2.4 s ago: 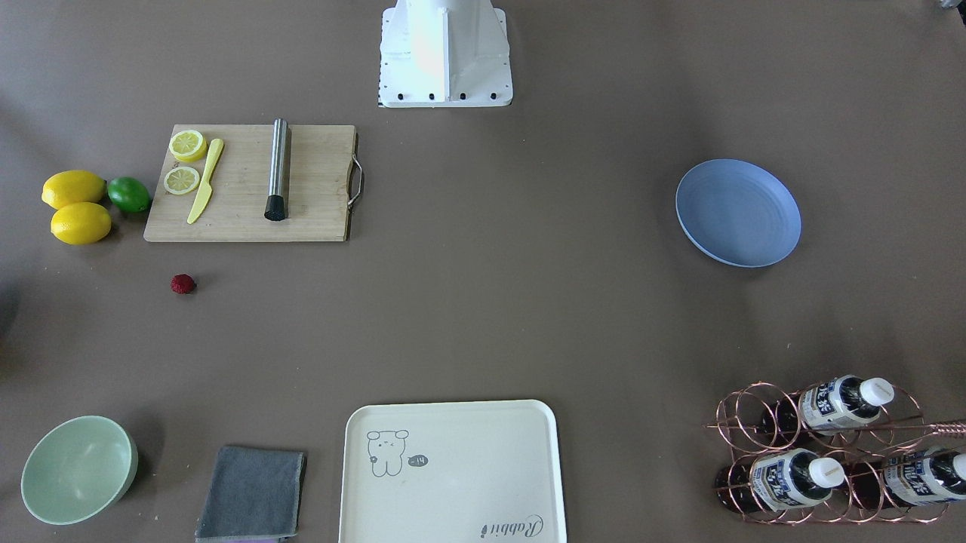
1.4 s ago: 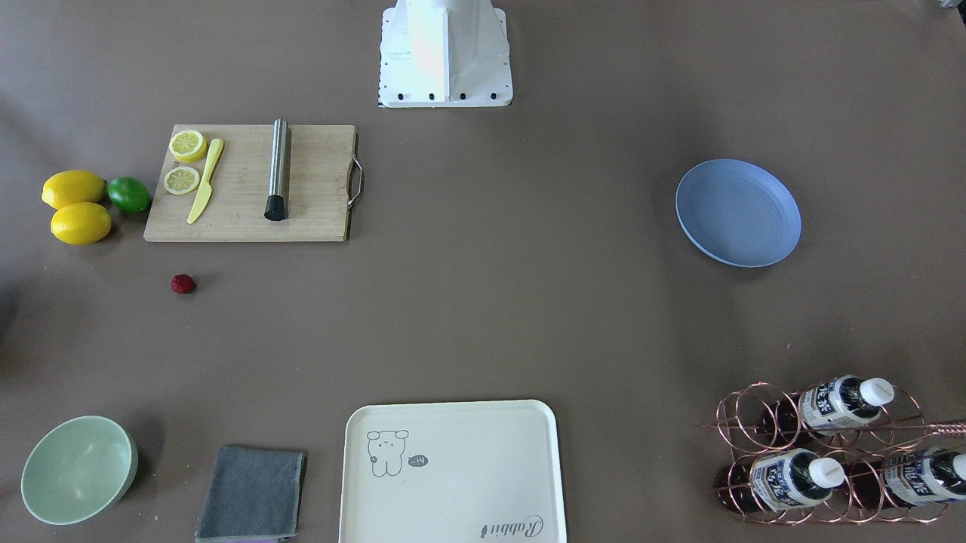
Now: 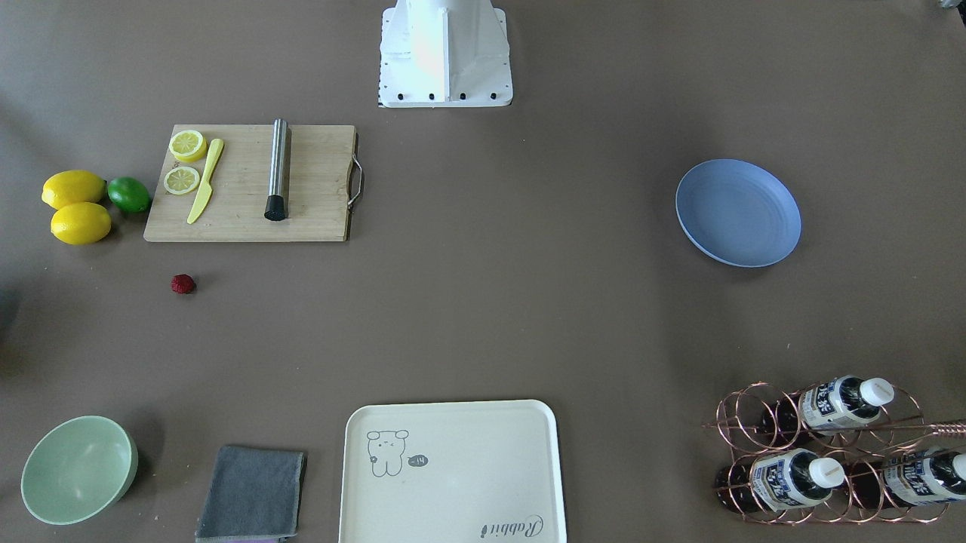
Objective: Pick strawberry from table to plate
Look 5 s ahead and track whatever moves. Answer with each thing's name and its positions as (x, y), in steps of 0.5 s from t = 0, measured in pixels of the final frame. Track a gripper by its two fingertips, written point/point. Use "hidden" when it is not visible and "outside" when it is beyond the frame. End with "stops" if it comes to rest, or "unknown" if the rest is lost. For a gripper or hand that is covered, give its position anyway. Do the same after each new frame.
blue plate: (738, 213) (738, 213) (738, 213) (738, 213) (714, 218) (649, 232) (585, 247) (513, 255) (442, 251) stops
robot's left gripper: outside (936, 266)/(878, 239) (850, 260)/(803, 239) (827, 238)/(787, 218) (799, 230)/(789, 225) (774, 223)/(772, 222) (705, 257)/(703, 256) (565, 267)/(564, 266) (507, 262)/(504, 261) (553, 275)/(514, 261) (716, 276)/(661, 252)
robot's right gripper: outside outside outside outside outside outside outside outside outside (2, 256)/outside (110, 279)/(46, 279)

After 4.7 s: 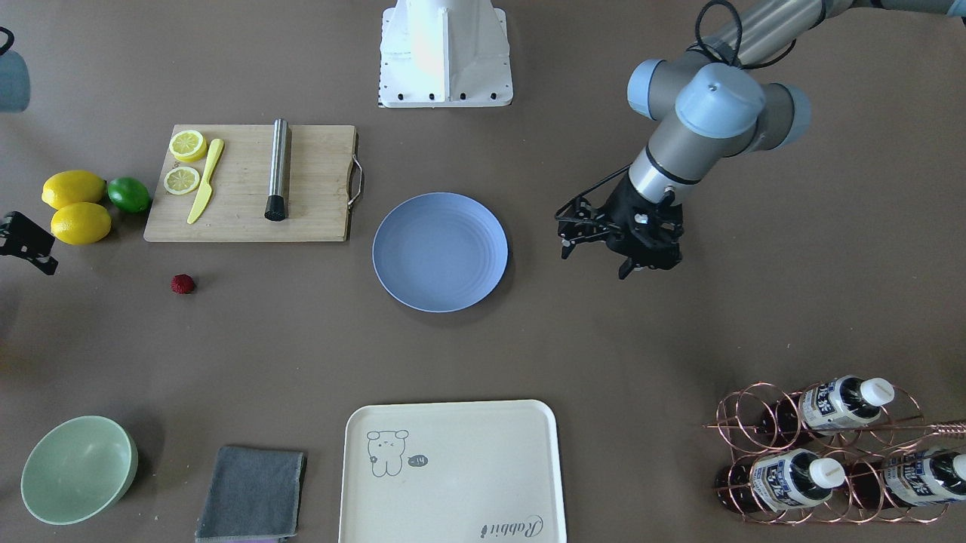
red strawberry: (183, 284) (183, 284) (183, 284) (183, 284) (183, 284) (183, 284) (200, 283) (275, 273) (370, 257) (425, 246) (435, 252)
robot's left gripper: (618, 275)/(567, 255) (832, 273)/(773, 246) outside outside outside stops
robot's right gripper: (51, 269)/outside (153, 284)/(91, 283) (198, 286)/(138, 285) (206, 286)/(148, 285) (205, 293)/(153, 293) (208, 288)/(164, 289) (212, 287)/(192, 287) (287, 287)/(270, 283) (390, 259)/(373, 254) (443, 255)/(426, 249) (449, 261)/(429, 253)

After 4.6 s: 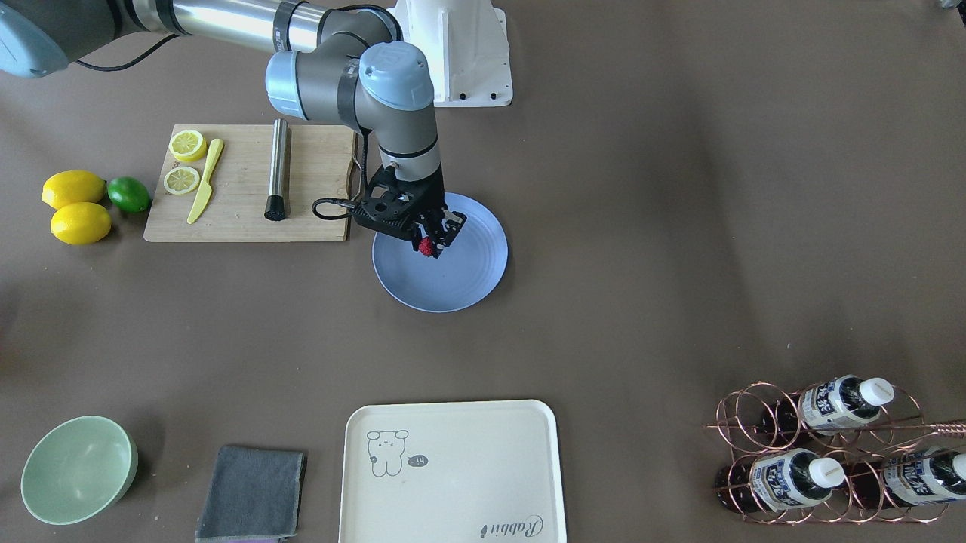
red strawberry: (427, 246) (437, 253) (447, 259) stops
robot's right gripper: (445, 255)/(429, 249) (453, 262)/(427, 252) (447, 270)/(400, 250) (335, 286)/(278, 269) (120, 299)/(46, 295) outside outside outside stops

